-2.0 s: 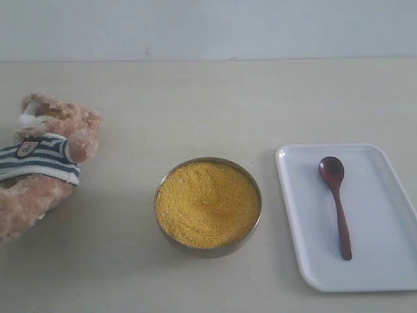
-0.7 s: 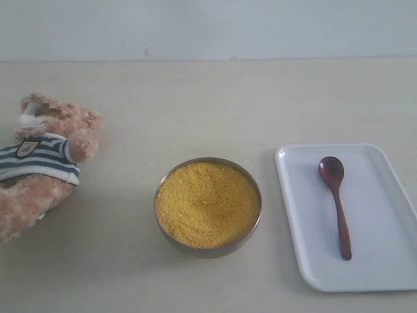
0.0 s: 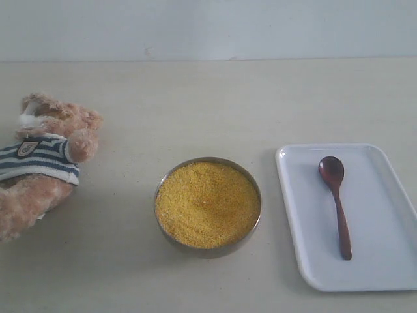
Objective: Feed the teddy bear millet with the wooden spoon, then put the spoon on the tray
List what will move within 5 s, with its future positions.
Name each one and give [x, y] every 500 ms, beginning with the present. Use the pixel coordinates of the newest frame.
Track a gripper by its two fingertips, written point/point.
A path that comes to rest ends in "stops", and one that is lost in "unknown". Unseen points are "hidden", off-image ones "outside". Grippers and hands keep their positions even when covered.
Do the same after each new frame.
teddy bear in striped sweater: [40, 164] [40, 164] [49, 170] [57, 175] [59, 158] [65, 156] [65, 155] [65, 152] [64, 150] stops
robot's left gripper: outside outside/[16, 127] outside/[50, 156] [33, 203]/[70, 195] [36, 184]/[64, 178] [51, 187]/[78, 179] [52, 183]/[79, 175] [52, 181]/[78, 174] [50, 177]/[76, 170] stops
robot's right gripper: outside outside outside outside outside outside outside [398, 74]/[398, 74] [355, 160]/[377, 155] [338, 225]/[373, 222] [332, 229]/[365, 228]

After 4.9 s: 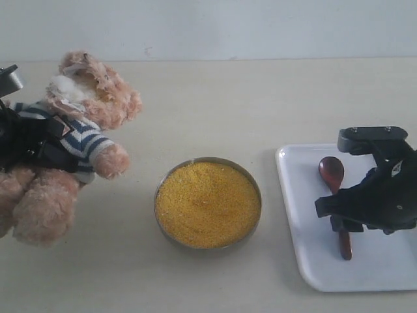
dark wooden spoon: [337, 205] [341, 205] hidden hidden [235, 171] [257, 154] [262, 175] [270, 190] [270, 191] hidden hidden
robot's right gripper: [332, 225]/[366, 223] [342, 229]/[350, 228] [353, 188]/[361, 185] [330, 171]/[333, 160] [272, 200]/[270, 190] [279, 158]/[276, 149] [284, 179]/[281, 169] [294, 193]/[290, 184] [299, 201]/[294, 192] [296, 213]/[291, 203] [278, 232]/[275, 222]

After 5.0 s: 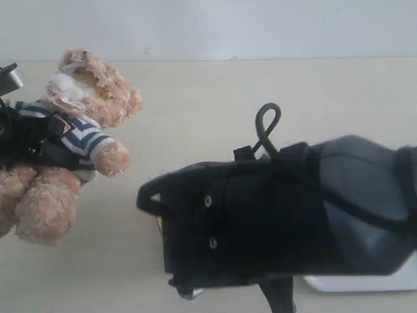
teddy bear in striped sweater: [63, 145] [63, 145] [64, 145] [65, 144] [65, 144] [65, 145] [66, 150] [68, 157] [69, 163] stops
dark wooden spoon: hidden [270, 226] [261, 223] [248, 221] [239, 219] [229, 217] [197, 181] [161, 150] [126, 140] [106, 127] [98, 132]
robot's left gripper: [51, 173]/[78, 166] [51, 173]/[78, 166] [54, 171]/[80, 164] [54, 171]/[80, 164] [54, 171]/[80, 164] [54, 172]/[81, 164] [55, 173]/[81, 167] [59, 186]/[84, 181] [61, 191]/[85, 185] stops
robot's right gripper: [278, 232]/[275, 222] [296, 236]/[294, 226] [281, 226]/[281, 216] [287, 245]/[289, 235] [250, 246]/[255, 238] [240, 242]/[247, 236] [205, 202]/[212, 198] [174, 167]/[182, 163] [136, 155]/[145, 152] [115, 150]/[124, 147] [107, 156]/[116, 154]

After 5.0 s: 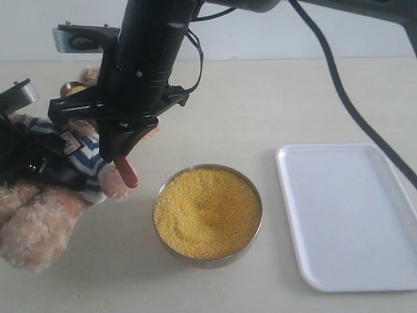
teddy bear in striped sweater: [69, 165] [70, 163] [70, 162] [70, 162] [70, 161] [68, 155] [67, 151] [67, 149] [67, 148] [67, 147] [68, 153]
dark wooden spoon: [98, 132] [98, 127] [87, 109] [71, 99] [78, 97] [116, 79] [327, 113] [352, 185] [346, 199] [338, 212] [335, 213]
robot's left gripper: [62, 193]/[86, 187] [63, 190]/[87, 184] [64, 189]/[88, 184] [63, 188]/[88, 183] [63, 187]/[87, 182] [61, 180]/[85, 175] [61, 176]/[86, 170] [62, 175]/[87, 169] stops
robot's right gripper: [107, 156]/[116, 154] [99, 144]/[107, 144] [88, 127]/[96, 129] [69, 119]/[78, 122] [75, 116]/[83, 120] [118, 102]/[126, 105] [329, 137]/[338, 135] [350, 211]/[359, 211] [345, 206]/[354, 205] [335, 232]/[359, 230] [320, 201]/[375, 202]

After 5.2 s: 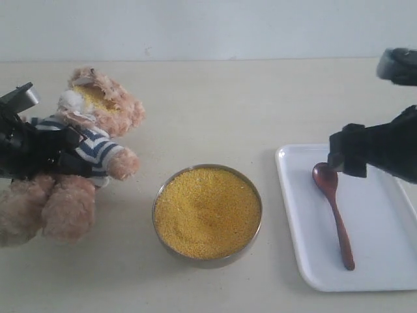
teddy bear in striped sweater: [68, 156] [68, 160] [68, 164] [78, 160] [77, 157] [68, 155] stops
robot's left gripper: [66, 182]/[91, 173] [69, 191]/[93, 180] [68, 192]/[96, 179] [58, 180]/[106, 159] [36, 129]/[47, 126] outside outside outside outside outside outside
robot's right gripper: [331, 165]/[390, 171] [377, 170]/outside [379, 173]/outside [376, 173]/outside [391, 181]/outside [393, 184]/[393, 184] outside outside stops

